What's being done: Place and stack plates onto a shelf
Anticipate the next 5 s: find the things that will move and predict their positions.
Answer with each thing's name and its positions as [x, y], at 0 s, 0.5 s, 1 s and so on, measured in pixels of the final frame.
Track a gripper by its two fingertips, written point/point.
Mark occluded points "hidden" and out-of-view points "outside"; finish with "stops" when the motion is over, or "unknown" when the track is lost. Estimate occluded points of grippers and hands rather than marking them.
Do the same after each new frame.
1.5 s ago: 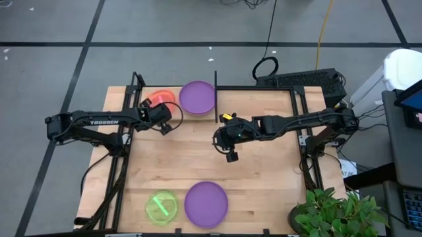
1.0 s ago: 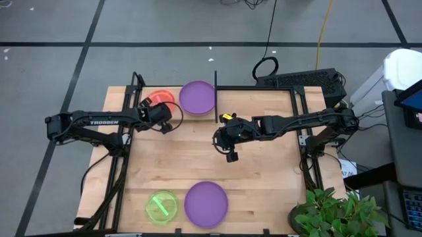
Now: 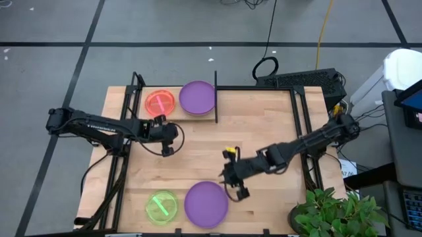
purple plate: [206, 205] [206, 205] [206, 205] [206, 205] [206, 203] [201, 182] [199, 161] [197, 135] [194, 110] [187, 100] [188, 100]
robot's left gripper: [174, 134]/[175, 137] [175, 141]/[176, 145] [175, 147]/[175, 151] [175, 148]/[176, 151] [176, 148]/[176, 151] [176, 147]/[176, 151] [172, 146]/[172, 149] [170, 141]/[171, 144] [170, 144]/[170, 148] stops
robot's right gripper: [219, 180]/[218, 175] [224, 195]/[222, 191] [226, 206]/[222, 202] [230, 209]/[225, 206] [226, 200]/[224, 199] [218, 188]/[218, 188] [216, 173]/[216, 173] [217, 149]/[217, 149] [210, 126]/[210, 126] [199, 114]/[199, 114] [199, 116]/[199, 116]

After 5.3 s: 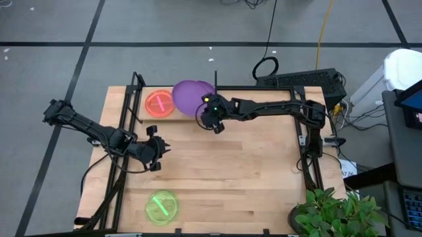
robot's left gripper: [170, 146]/[170, 150] [170, 146]/[170, 150] [169, 146]/[170, 150] [169, 147]/[170, 150] [169, 150]/[169, 154] [164, 169]/[164, 173] [159, 190]/[158, 194] [146, 205]/[144, 208] [145, 203]/[142, 205] stops
robot's right gripper: [201, 114]/[201, 114] [204, 113]/[204, 113] [204, 113]/[204, 113] [204, 114]/[203, 111] [201, 122]/[200, 117] [207, 145]/[207, 139] [212, 168]/[210, 163] [211, 173]/[210, 167] [211, 170]/[209, 164] stops

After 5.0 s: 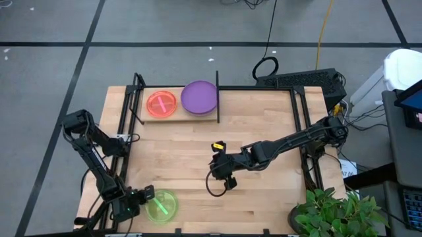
translucent green plate: [161, 206] [162, 198] [174, 192] [190, 175] [187, 145] [175, 115] [167, 104] [161, 101] stops
robot's left gripper: [147, 202]/[144, 203] [148, 202]/[147, 202] [158, 198]/[158, 198] [176, 185]/[176, 185] [178, 160]/[178, 160] [171, 129]/[171, 129] [166, 119]/[166, 119] [162, 116]/[162, 116] stops
robot's right gripper: [210, 170]/[209, 164] [210, 170]/[209, 164] [210, 170]/[209, 164] [215, 162]/[214, 156] [223, 158]/[223, 151] stops

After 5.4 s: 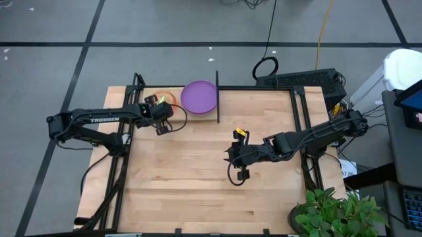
robot's left gripper: [162, 112]/[163, 113] [163, 110]/[165, 115] [164, 110]/[167, 117] [164, 122]/[165, 124] [168, 147]/[168, 147] [165, 148]/[165, 148] [167, 155]/[167, 155] [167, 154]/[167, 154] [168, 149]/[168, 150] [165, 147]/[165, 147] [164, 146]/[163, 147]
robot's right gripper: [224, 158]/[224, 151] [223, 158]/[223, 152] [222, 158]/[222, 152] [220, 151]/[220, 148] [229, 146]/[229, 146] [246, 143]/[246, 143] [252, 145]/[252, 145] [255, 145]/[255, 145] stops

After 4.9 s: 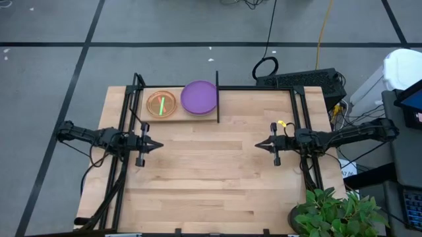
robot's right gripper: [255, 146]/[255, 146] [259, 143]/[259, 143] [263, 142]/[263, 142] stops

